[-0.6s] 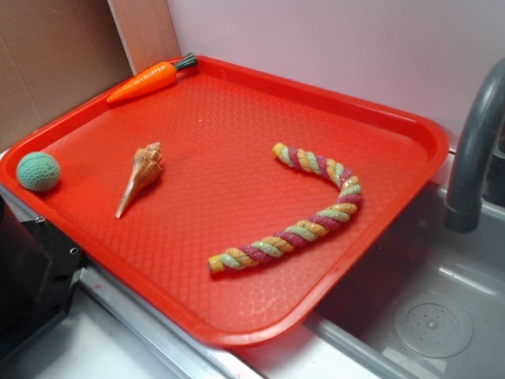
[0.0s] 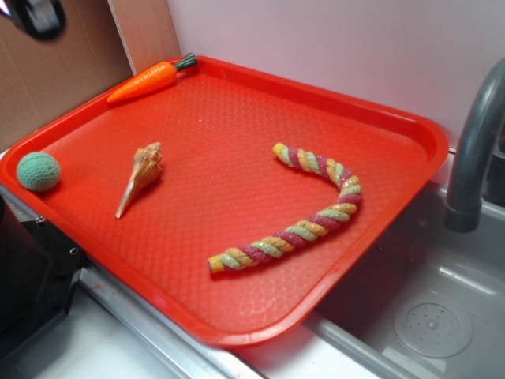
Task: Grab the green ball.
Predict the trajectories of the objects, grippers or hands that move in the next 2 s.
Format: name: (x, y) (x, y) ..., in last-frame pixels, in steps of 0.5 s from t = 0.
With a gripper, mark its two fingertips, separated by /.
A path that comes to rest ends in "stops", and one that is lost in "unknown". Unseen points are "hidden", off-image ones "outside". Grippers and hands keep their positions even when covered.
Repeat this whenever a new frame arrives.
green crocheted ball: (39, 172) (39, 172) (39, 172) (45, 175) (63, 94)
robot's right gripper: (13, 13)/(49, 29) (44, 126)/(71, 146) (26, 157)/(47, 183) (50, 179)/(66, 201) (72, 112)/(90, 124)

